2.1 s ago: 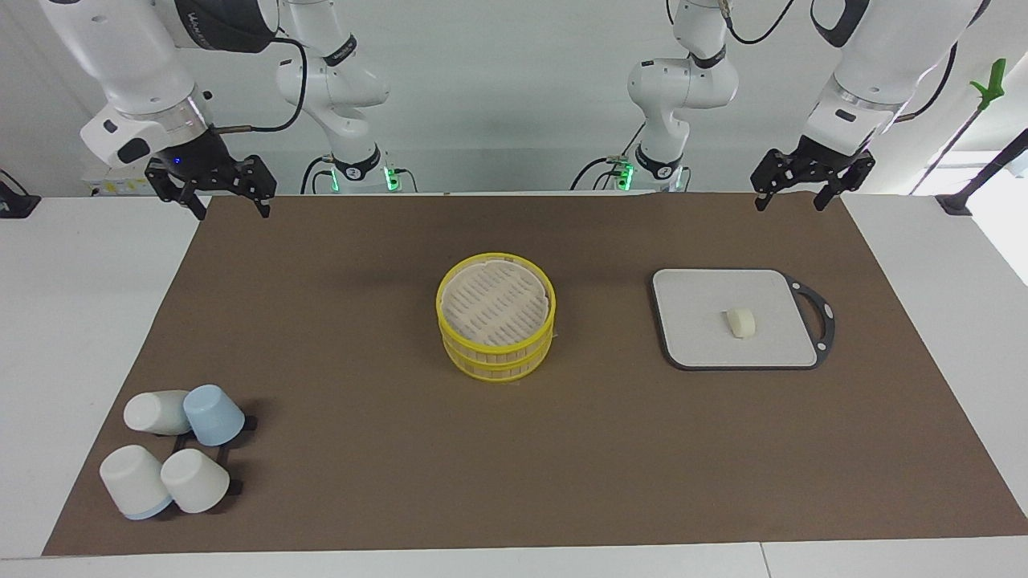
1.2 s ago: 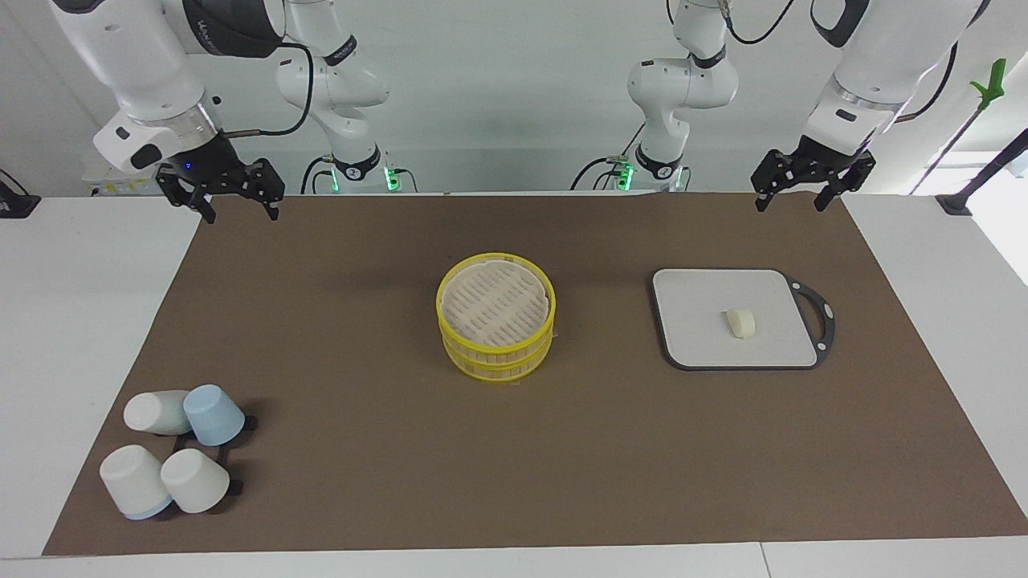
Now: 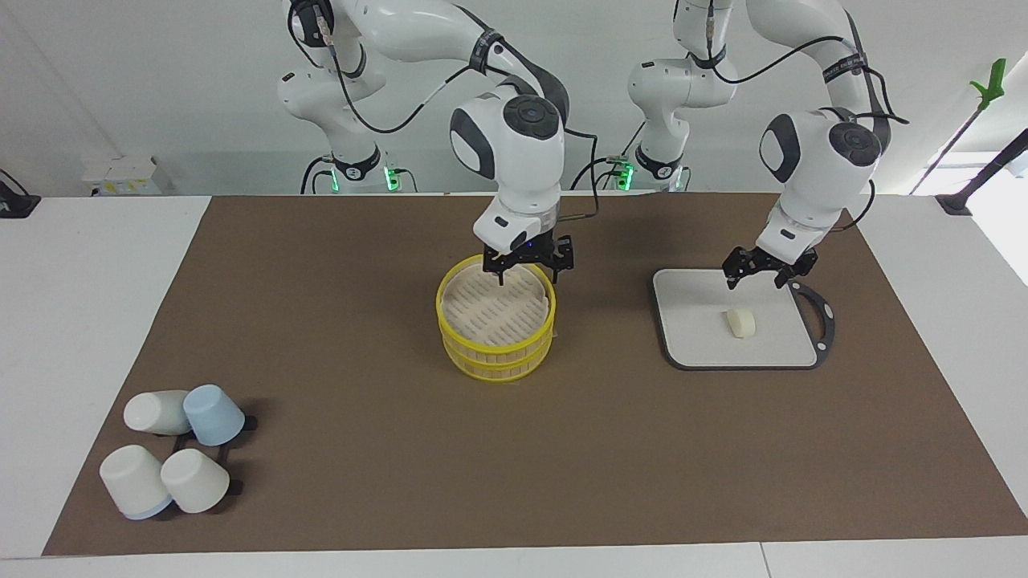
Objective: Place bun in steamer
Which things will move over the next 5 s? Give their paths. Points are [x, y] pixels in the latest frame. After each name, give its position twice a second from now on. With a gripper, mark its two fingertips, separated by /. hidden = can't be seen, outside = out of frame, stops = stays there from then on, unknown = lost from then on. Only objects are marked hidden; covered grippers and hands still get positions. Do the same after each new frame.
white bun: [740, 323] [740, 323] [740, 323] [739, 323] [737, 323] [714, 316] [614, 298] [526, 299] [511, 314] stops
yellow-rimmed bamboo steamer lid: [496, 307] [496, 307] [496, 307] [495, 307] [469, 322] [400, 358] [321, 384] [291, 394] [283, 395] [285, 394] [327, 378]
robot's left gripper: [734, 287]/[778, 285] [722, 311]/[764, 310] [715, 316]/[756, 316] [722, 320]/[744, 320] [726, 321]/[739, 321] [715, 312]/[728, 312] [597, 290]/[610, 290] [509, 297]/[521, 298] [499, 316]/[512, 317] [489, 312]/[526, 314] [548, 279]/[594, 276]
robot's right gripper: [502, 283]/[550, 282] [525, 292]/[571, 290] [528, 303]/[571, 301] [549, 308]/[555, 307] [536, 314]/[540, 314] [466, 353]/[471, 353] [381, 377]/[386, 377] [356, 383]/[361, 383] [350, 384]/[355, 384] [353, 384]/[358, 383] [371, 380]/[376, 380]

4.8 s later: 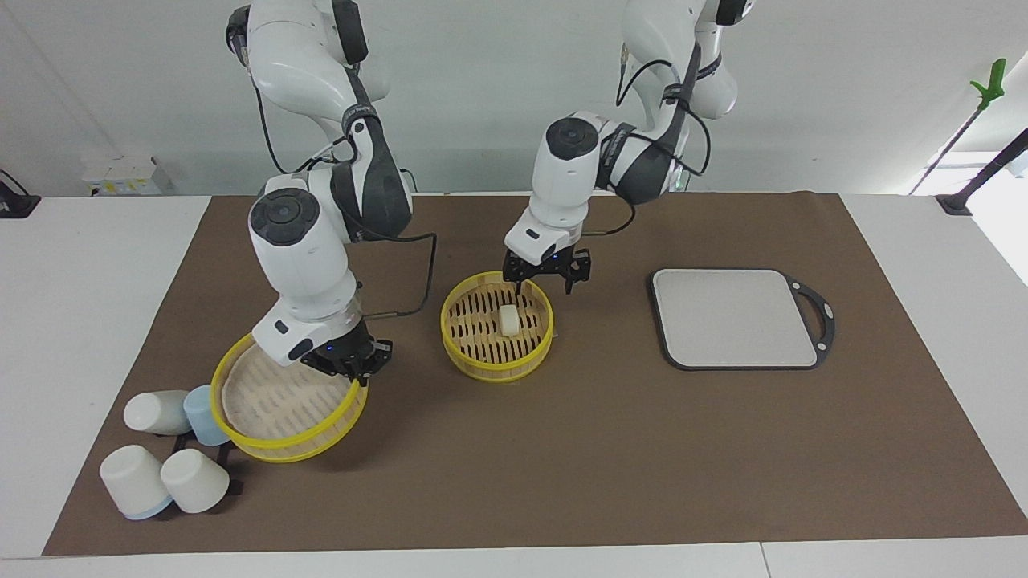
yellow-rimmed bamboo steamer lid: [289, 393] [391, 352] [470, 314] [490, 301] stops
robot's left gripper: [520, 293]/[566, 292] [605, 272]/[652, 266] [711, 243]/[760, 240] [753, 220]/[805, 217] [762, 202]/[814, 198] [765, 205]/[818, 202] [771, 212]/[826, 210] stops
robot's right gripper: [358, 383]/[363, 382] [443, 357]/[448, 357] [537, 308]/[541, 308] [549, 297]/[553, 297] [549, 305]/[553, 304] [549, 305]/[553, 305] [550, 304]/[554, 303] [551, 304]/[555, 303] [536, 301]/[563, 300] [439, 314]/[492, 311] [285, 304]/[344, 300]

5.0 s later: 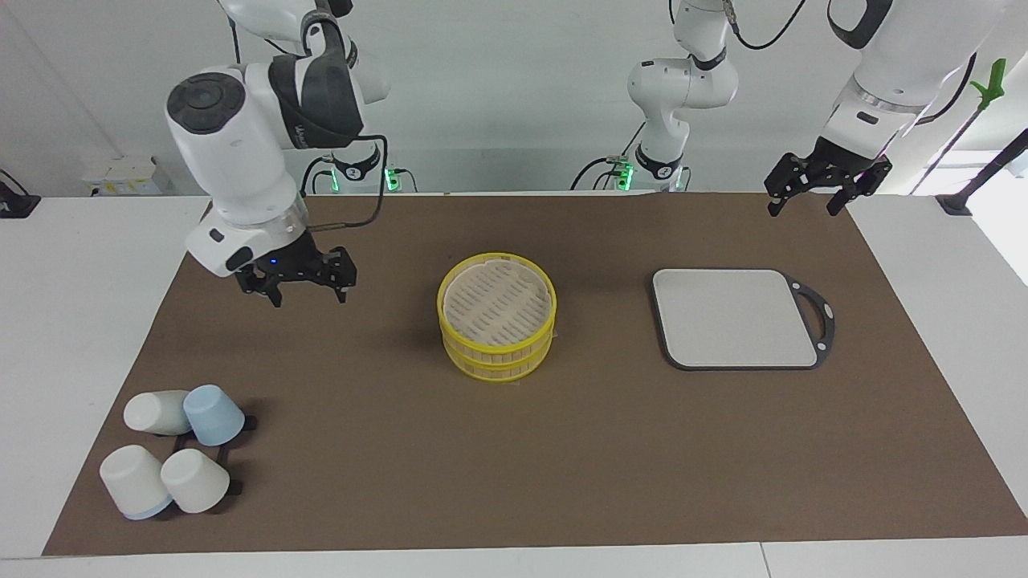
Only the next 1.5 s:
robot's right gripper: [280, 302]/[339, 298] [244, 257]/[301, 257] [227, 239]/[285, 237] [218, 240]/[276, 239]

